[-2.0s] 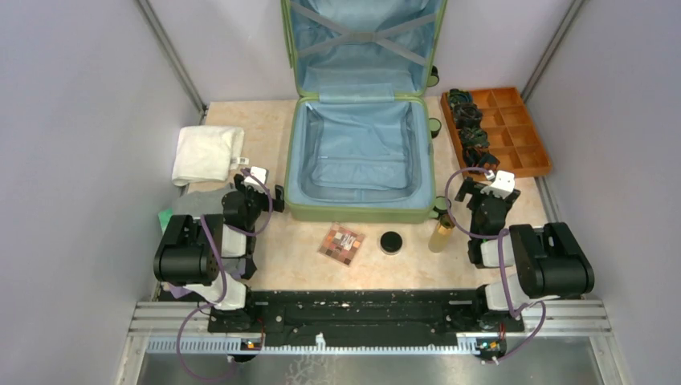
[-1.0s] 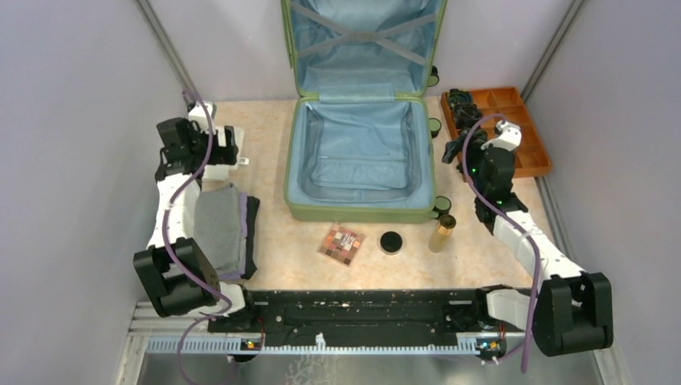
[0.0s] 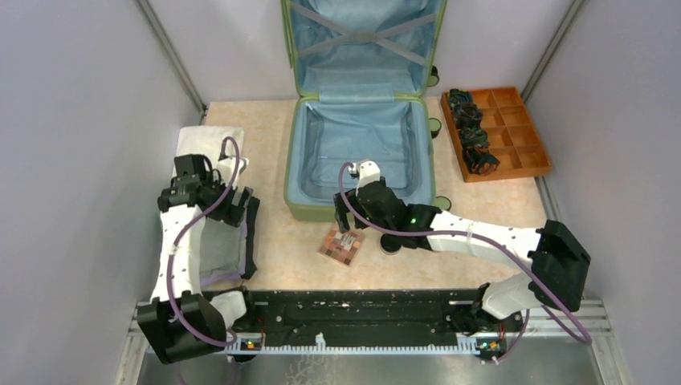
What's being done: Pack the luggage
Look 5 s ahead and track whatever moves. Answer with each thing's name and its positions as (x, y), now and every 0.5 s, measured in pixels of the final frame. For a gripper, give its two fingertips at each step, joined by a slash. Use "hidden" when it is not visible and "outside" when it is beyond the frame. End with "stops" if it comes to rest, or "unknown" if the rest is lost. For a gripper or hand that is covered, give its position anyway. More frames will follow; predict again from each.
robot's left gripper: (213, 207)/(241, 218) (221, 228)/(247, 242) (224, 238)/(241, 249) (232, 243)/(235, 244) (221, 231)/(221, 231) (212, 210)/(212, 210) (223, 219)/(223, 219) (229, 220)/(229, 220) (228, 217)/(234, 220) (202, 202)/(234, 214) (181, 204)/(216, 213)
robot's right gripper: (336, 214)/(363, 203) (339, 217)/(366, 206) (339, 216)/(366, 206) (340, 217)/(367, 207) (343, 217)/(369, 207) (332, 219)/(357, 209) (262, 234)/(279, 229) (227, 245)/(242, 237) (220, 245)/(237, 235) (222, 238)/(234, 233) (233, 236)/(236, 235)

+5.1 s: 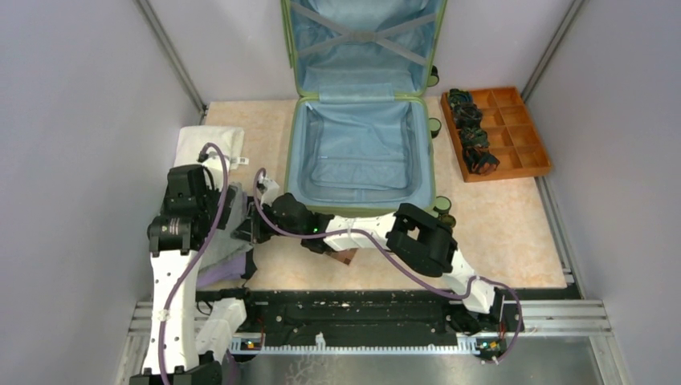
gray folded garment: (216, 227) (218, 220) (271, 169) (346, 106) (331, 122) (336, 140) (348, 160) (351, 166) stops
robot's left gripper: (178, 204)/(214, 213) (177, 206)/(213, 214) (163, 187)/(203, 189) (183, 190)/(220, 196) (191, 195)/(227, 201) (196, 197)/(230, 204) (198, 197)/(233, 203) (208, 207)/(240, 214) (225, 222)/(252, 234) (227, 230)/(246, 240) (226, 227)/(243, 236)
robot's right gripper: (232, 235)/(233, 234) (226, 230)/(226, 230) (263, 104)/(263, 104) (343, 71)/(343, 72) (337, 92)/(337, 92) (357, 172)/(358, 172) (357, 165)/(382, 169) (355, 149)/(373, 150) (363, 147)/(386, 149) (338, 168)/(360, 165) (338, 181)/(359, 178)

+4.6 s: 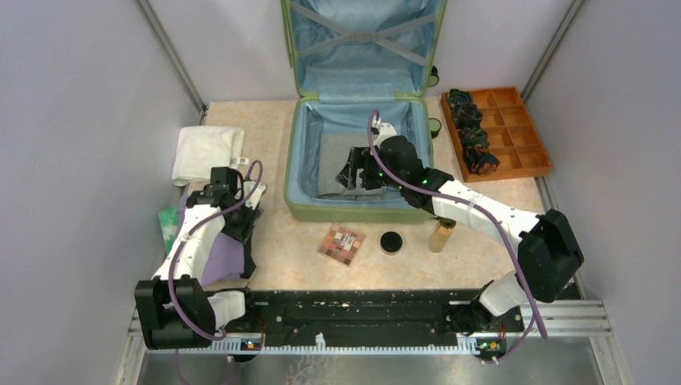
robot's left gripper: (227, 231)/(244, 240) (225, 227)/(242, 235) (231, 230)/(249, 239) (226, 231)/(241, 240) (232, 233)/(251, 243) (231, 226)/(246, 233) (233, 228)/(243, 232) (230, 224)/(230, 224) stops
robot's right gripper: (337, 177)/(359, 174) (338, 182)/(359, 180) (338, 184)/(360, 182) (337, 186)/(359, 184) (338, 188)/(360, 185) (338, 190)/(360, 188) (337, 192)/(359, 189) (331, 196)/(354, 193) (239, 248)/(258, 236) (227, 253)/(245, 243) (237, 243)/(257, 232)

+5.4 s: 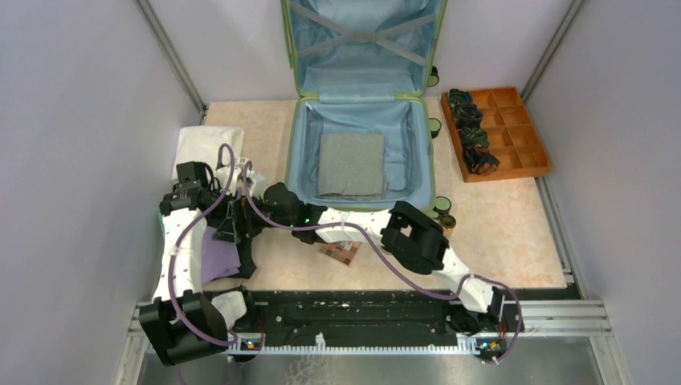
purple folded garment: (212, 239) (213, 239) (214, 238) (215, 238) (217, 237) (218, 235) (244, 205) (269, 175) (294, 148) (313, 136) (328, 135)
robot's left gripper: (229, 223)/(229, 223) (228, 222)/(228, 222) (221, 218)/(238, 222) (205, 208)/(235, 212) (174, 196)/(208, 198) (174, 201)/(210, 203) (165, 208)/(201, 207) (170, 213)/(204, 212) (177, 212)/(211, 211) (181, 213)/(214, 212) (184, 214)/(216, 214)
robot's right gripper: (213, 237)/(231, 227) (212, 237)/(230, 229) (212, 239)/(231, 233) (215, 238)/(230, 236) (227, 236)/(239, 237) (231, 233)/(232, 233) (243, 204)/(243, 203) (281, 153)/(281, 153) (310, 113)/(310, 113) (328, 98)/(329, 99) (328, 106)/(329, 106)

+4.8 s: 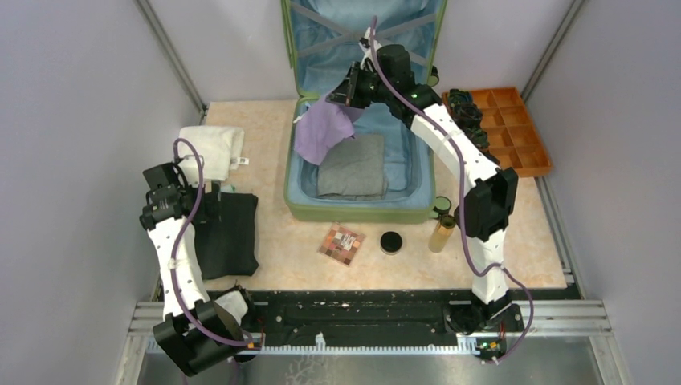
purple folded garment: (325, 129) (332, 144) (340, 159) (344, 165) stops
robot's left gripper: (182, 214)/(215, 213) (184, 215)/(217, 215) (186, 217)/(219, 217) (186, 215)/(218, 216) (186, 214)/(218, 215) (195, 201)/(226, 204) (269, 139)/(292, 154) (281, 139)/(302, 155) (321, 139)/(338, 158) (317, 138)/(335, 157) (312, 149)/(330, 167)
robot's right gripper: (328, 100)/(329, 100) (332, 122)/(332, 122) (354, 165)/(372, 170) (367, 122)/(389, 128) (353, 152)/(371, 154) (354, 159)/(365, 159) (349, 148)/(360, 148) (352, 158)/(371, 158) (373, 151)/(392, 163) (360, 162)/(377, 176) (358, 158)/(368, 167)

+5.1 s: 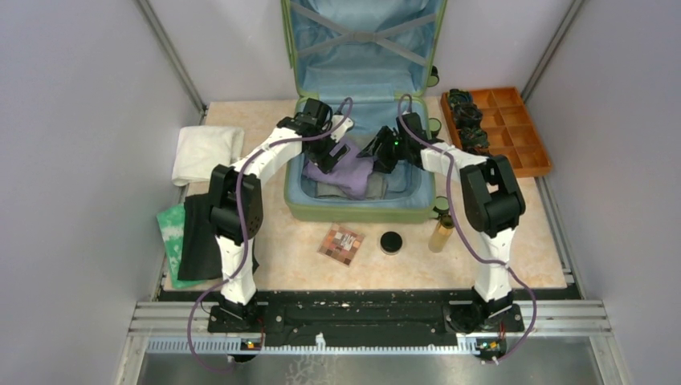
purple folded garment: (342, 166) (339, 164) (343, 153) (345, 150) (347, 149) (347, 149) (347, 149) (347, 149) (348, 151) stops
robot's left gripper: (312, 151)/(330, 169) (309, 152)/(328, 169) (305, 140)/(325, 156) (315, 144)/(332, 164) (313, 140)/(331, 158) (319, 133)/(337, 152) (316, 135)/(334, 152) (317, 134)/(335, 152) (317, 133)/(336, 151) (312, 126)/(331, 143) (315, 134)/(333, 152)
robot's right gripper: (358, 157)/(367, 167) (352, 138)/(353, 139) (355, 123)/(355, 123) (362, 118)/(369, 120) (366, 148)/(385, 155) (360, 152)/(376, 159) (364, 157)/(382, 164) (362, 158)/(377, 165) (357, 167)/(369, 172) (363, 155)/(363, 155) (373, 171)/(373, 171)

